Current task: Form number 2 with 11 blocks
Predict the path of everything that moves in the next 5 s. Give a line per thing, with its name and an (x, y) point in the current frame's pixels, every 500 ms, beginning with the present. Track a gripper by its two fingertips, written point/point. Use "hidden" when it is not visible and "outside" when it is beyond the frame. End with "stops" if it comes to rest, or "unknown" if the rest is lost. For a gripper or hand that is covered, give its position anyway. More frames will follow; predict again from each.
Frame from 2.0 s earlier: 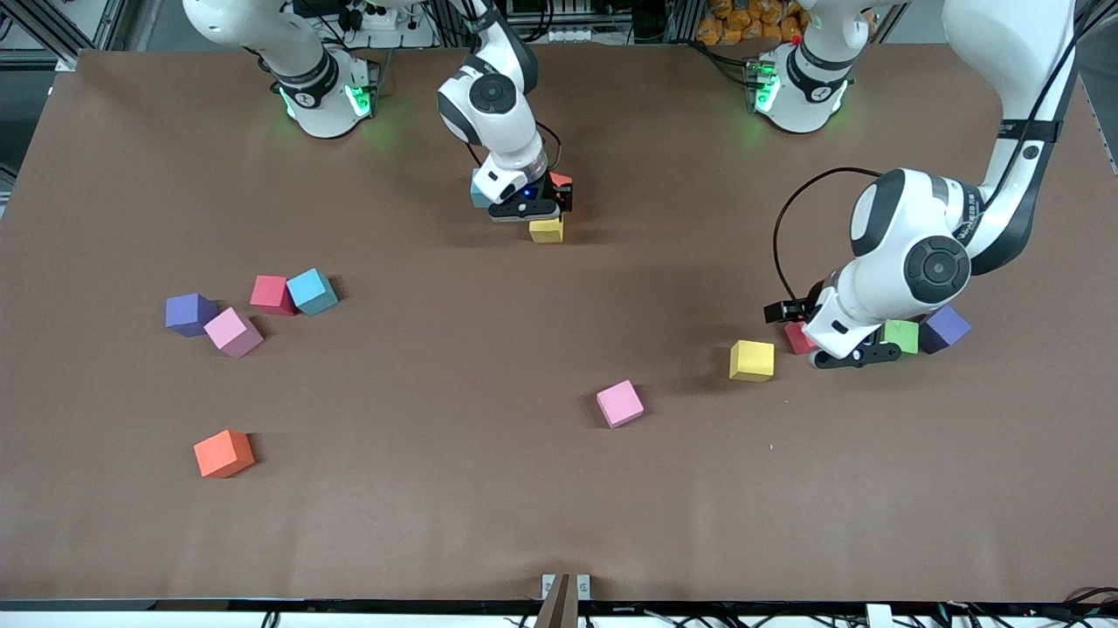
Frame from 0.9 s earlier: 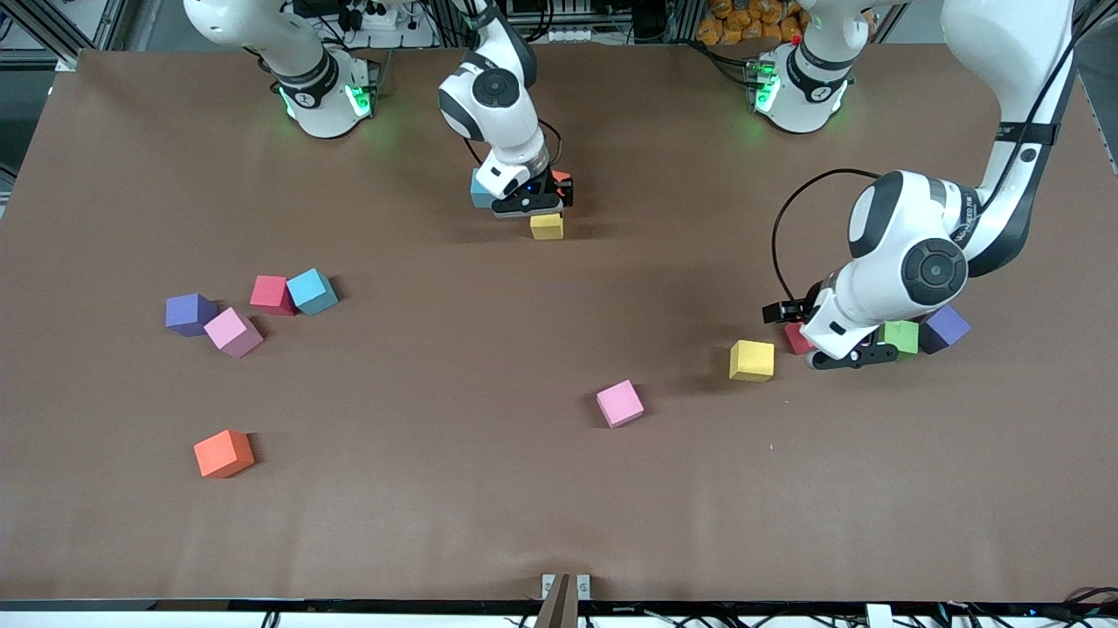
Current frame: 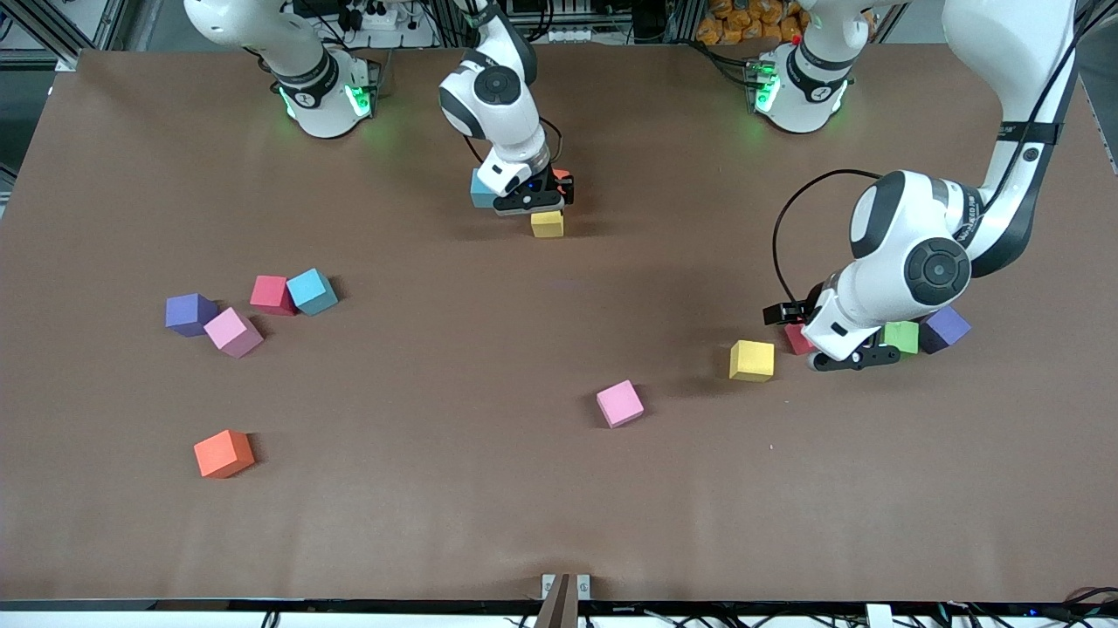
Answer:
robot's left gripper: (772, 321)/(822, 315) (772, 321)/(822, 315) (772, 321)/(821, 316) (772, 322)/(821, 316) (772, 323)/(822, 318) (775, 328)/(826, 324) (779, 335)/(830, 331) (777, 342)/(828, 343) (766, 361)/(816, 367) (742, 363)/(790, 371) (732, 360)/(778, 368)
robot's right gripper: (536, 215)/(560, 212) (536, 214)/(560, 211) (521, 209)/(562, 206) (525, 209)/(566, 208) (531, 209)/(572, 208) (532, 211)/(574, 210) (521, 226)/(563, 224) (456, 276)/(503, 271) (373, 305)/(420, 289) (312, 311)/(354, 288) (280, 300)/(320, 278)

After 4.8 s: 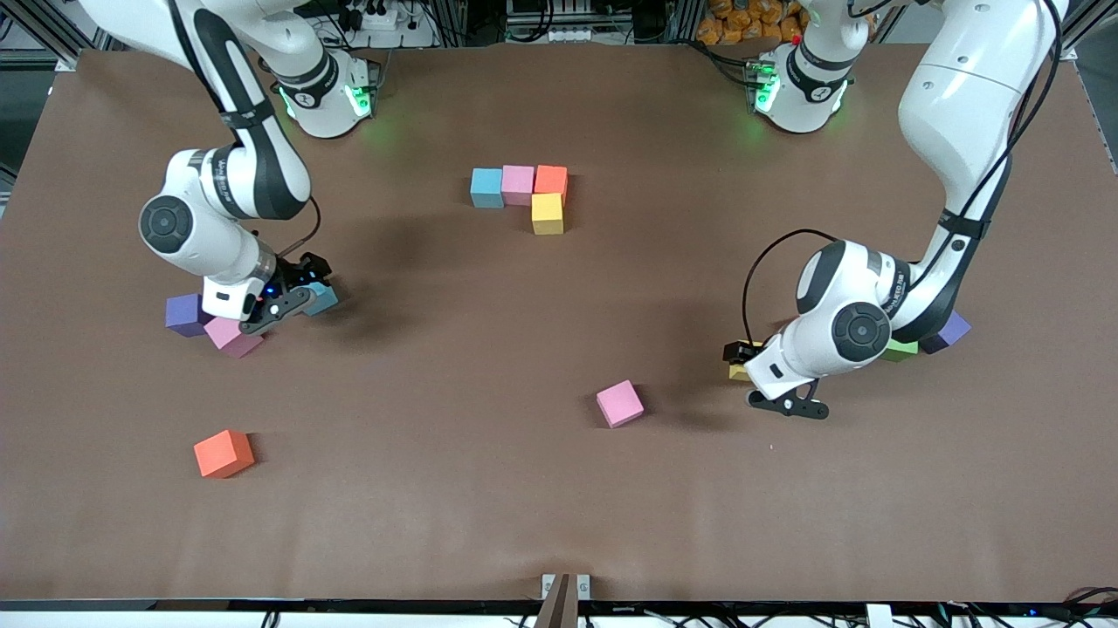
yellow block: (751, 359) (751, 359) (754, 361) hidden hidden hidden hidden hidden hidden (555, 244) (554, 242)
light blue block: (311, 291) (311, 291) (314, 293) (322, 293) (335, 291) (340, 290) (344, 288) (346, 291) (349, 301) stops
robot's left gripper: (733, 361)/(780, 370) (731, 359)/(774, 367) (739, 363)/(771, 367) (666, 327)/(698, 326) (603, 292)/(634, 290) (559, 261)/(589, 261) (551, 260)/(581, 261) (538, 250)/(567, 252) stops
robot's right gripper: (285, 307)/(326, 283) (284, 295)/(324, 274) (287, 296)/(326, 276) (296, 297)/(335, 278) (322, 292)/(360, 275) (323, 293)/(360, 274) (331, 291)/(355, 279) (333, 292)/(356, 281) (335, 304)/(359, 293) stops

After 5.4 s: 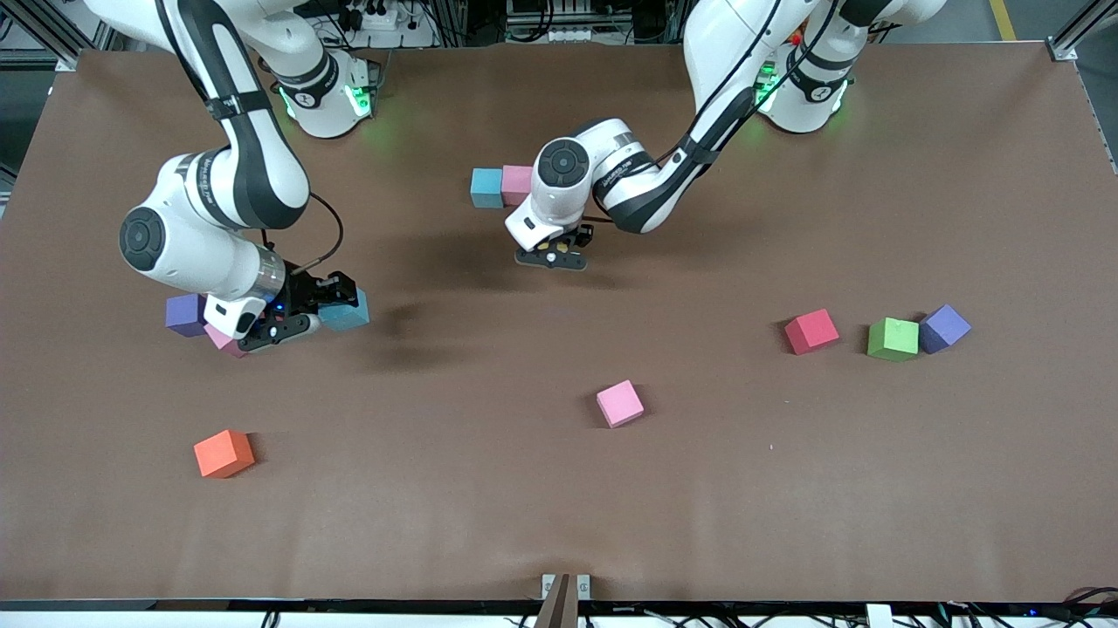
light blue block: (344, 307) (344, 307) (344, 307) (344, 307) (342, 307) (342, 307) (342, 307) (342, 307) (352, 305) (388, 298) (458, 292)
robot's left gripper: (537, 242)/(565, 245) (537, 243)/(565, 246) (537, 246)/(565, 249) (535, 244)/(562, 246) (534, 244)/(562, 246) (534, 243)/(561, 245) (534, 243)/(561, 245) (526, 242)/(568, 244) (514, 243)/(559, 246) (561, 258)/(612, 255) (685, 304)/(740, 299)
robot's right gripper: (330, 311)/(356, 302) (330, 309)/(356, 300) (330, 309)/(356, 300) (330, 309)/(356, 300) (328, 309)/(354, 299) (328, 309)/(354, 299) (328, 309)/(354, 299) (328, 309)/(354, 299) (334, 307)/(360, 298) (368, 298)/(396, 292) (444, 288)/(473, 284)

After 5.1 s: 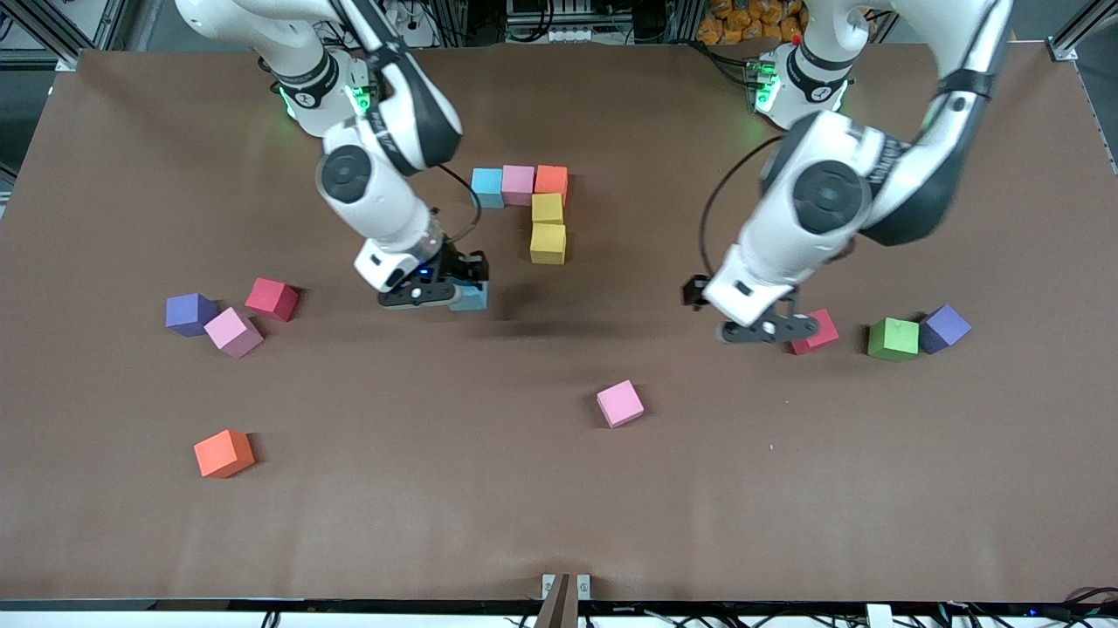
light blue block: (466, 291) (527, 293) (543, 293) (548, 284) (548, 274) (547, 271) (536, 274) (500, 282) (486, 278) (498, 264) (510, 253)
robot's left gripper: (696, 306)/(752, 303) (796, 326)/(851, 336) (818, 321)/(868, 328) (800, 312)/(846, 310) (791, 315)/(835, 311) (791, 317)/(836, 313) (792, 318)/(836, 315) (791, 319)/(835, 315) (786, 318)/(830, 315) (786, 323)/(830, 319) (785, 332)/(827, 327)
robot's right gripper: (451, 290)/(479, 286) (515, 291)/(542, 292) (531, 292)/(558, 292) (536, 284)/(563, 283) (535, 274)/(561, 273) (534, 270)/(560, 269) (523, 274)/(550, 273) (493, 289)/(521, 284) (469, 293)/(492, 276) (476, 278)/(490, 254) (510, 254)/(516, 230)

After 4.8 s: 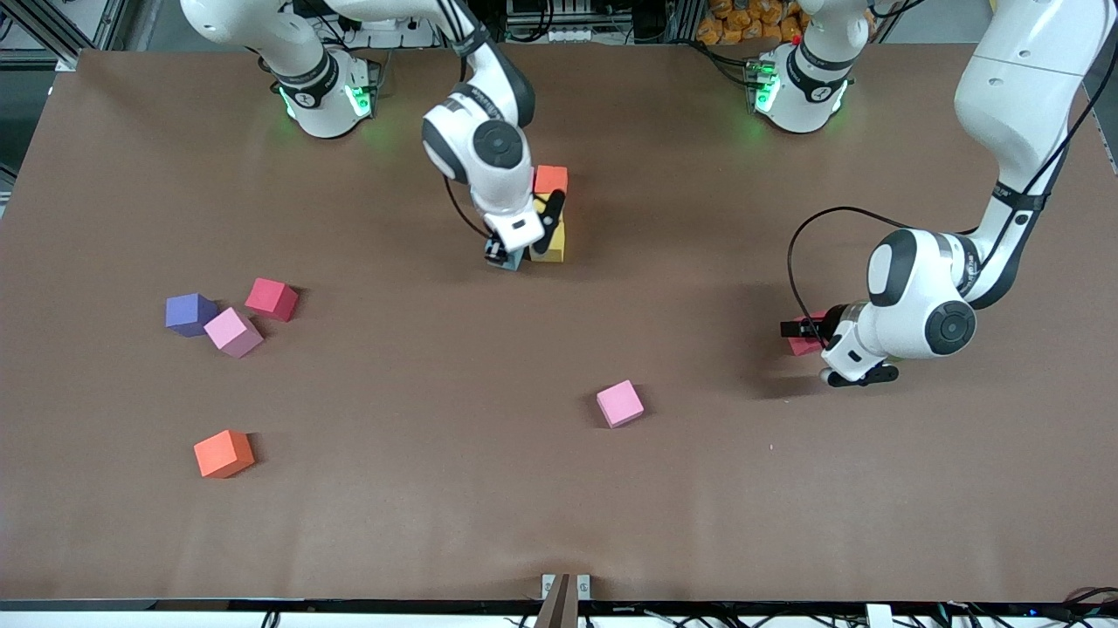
red block: (811, 331) (811, 331) (809, 333) (809, 333) (809, 333) (809, 334) (817, 337) (824, 330) (823, 318) (830, 312) (827, 301)
robot's left gripper: (785, 329)/(827, 325) (790, 335)/(828, 330) (795, 335)/(822, 332) (795, 336)/(822, 332) (795, 336)/(822, 332) (795, 336)/(822, 332) (803, 338)/(831, 335) (809, 333)/(839, 330) (806, 321)/(837, 316) (811, 316)/(843, 310) (811, 305)/(844, 300)
robot's right gripper: (501, 258)/(510, 234) (511, 261)/(514, 237) (511, 264)/(513, 240) (511, 253)/(514, 229) (515, 247)/(518, 223) (516, 246)/(519, 222) (516, 246)/(519, 222) (516, 246)/(519, 222) (515, 253)/(520, 219) stops

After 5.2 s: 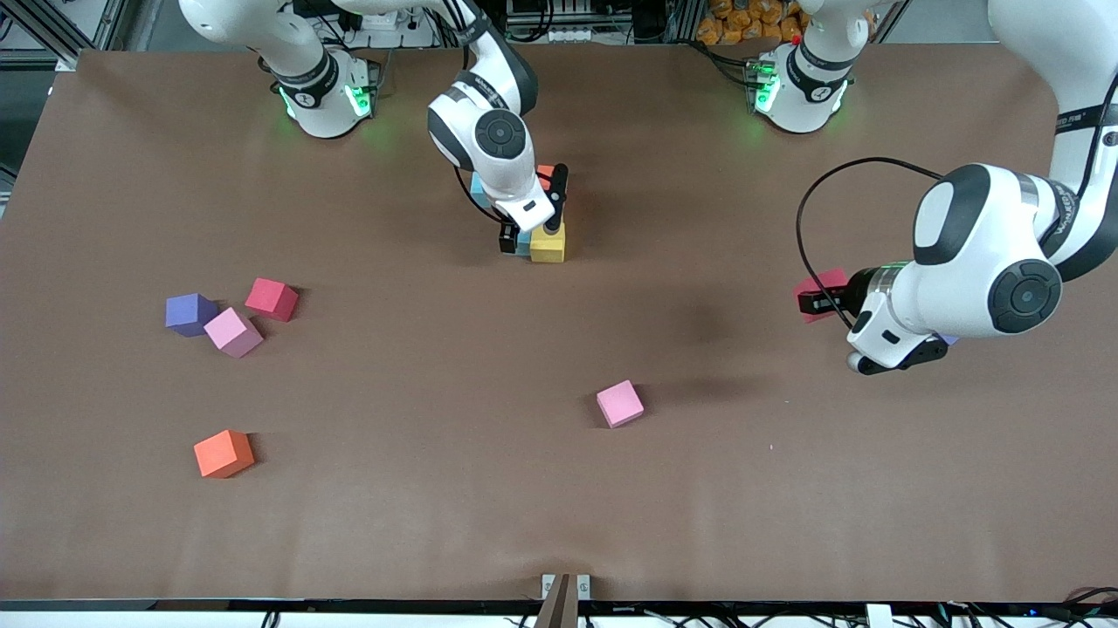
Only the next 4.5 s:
red block: (823, 295) (785, 278) (727, 255) (634, 244) (547, 235) (503, 225) (487, 216) (480, 220) stops
robot's left gripper: (804, 300)/(836, 292) (766, 287)/(794, 270) (714, 271)/(740, 248) (617, 261)/(638, 235) (537, 254)/(552, 226) (492, 240)/(501, 211) (485, 232)/(489, 203) (475, 239)/(478, 211) stops
robot's right gripper: (512, 244)/(518, 204) (491, 251)/(503, 208) (394, 319)/(423, 279) (272, 363)/(314, 331) (204, 401)/(250, 377) (213, 424)/(259, 400) (198, 419)/(242, 391) (195, 437)/(241, 412) (195, 452)/(243, 429) (185, 461)/(234, 437)

